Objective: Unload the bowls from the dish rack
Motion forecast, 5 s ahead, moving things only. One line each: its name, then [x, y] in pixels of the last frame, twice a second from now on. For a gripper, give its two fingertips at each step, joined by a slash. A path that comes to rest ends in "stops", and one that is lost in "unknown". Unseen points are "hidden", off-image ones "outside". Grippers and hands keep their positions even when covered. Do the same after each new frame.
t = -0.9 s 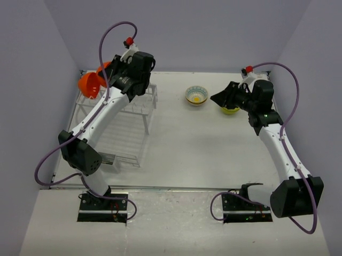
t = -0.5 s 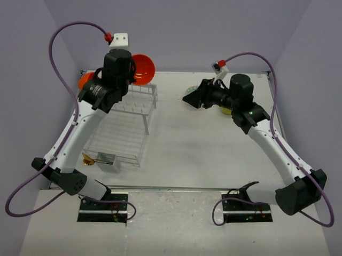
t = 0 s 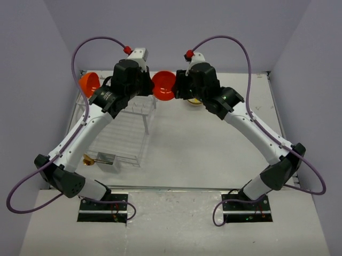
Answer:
orange bowl: [164, 85] [175, 91] [194, 115] [203, 125] stops
orange bowl: [89, 85] [89, 85] hidden hidden [89, 85] [88, 83] [90, 77] [138, 82] [182, 92] [207, 100] [207, 119]
robot's left gripper: [154, 85]/[154, 85] [144, 84]/[164, 86] [73, 80]/[97, 72] [72, 86]/[96, 80] [76, 86]/[97, 84] [78, 86]/[78, 86] [79, 80]/[79, 80] [122, 74]/[122, 74] [175, 92]/[175, 92] [139, 86]/[162, 87] [91, 112]/[115, 113]
robot's right gripper: [173, 88]/[180, 87] [187, 90]/[188, 90] [213, 122]/[213, 122] [207, 127]/[213, 128] [211, 108]/[229, 111] [209, 106]/[225, 108] [206, 107]/[222, 108] [183, 102]/[198, 98] [196, 91]/[196, 91] [215, 99]/[216, 99] [216, 123]/[217, 123]

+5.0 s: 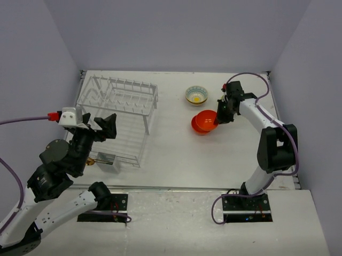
robot's left gripper: [91, 112]/[115, 113] [98, 112]/[122, 113] [96, 113]/[120, 114] [94, 114]/[119, 114] [94, 114]/[119, 114] [97, 114]/[121, 113] [100, 112]/[123, 111] [93, 112]/[117, 108] [86, 114]/[109, 107] [84, 127]/[106, 121] [87, 130]/[108, 124]
robot's right gripper: [215, 123]/[216, 123] [211, 124]/[212, 124] [209, 120]/[210, 120] [208, 121]/[210, 121] [206, 121]/[213, 122] [213, 121]/[213, 121] [213, 120]/[213, 120] [215, 117]/[217, 118] [235, 108]/[256, 109] [242, 127]/[263, 128] [240, 126]/[262, 128]

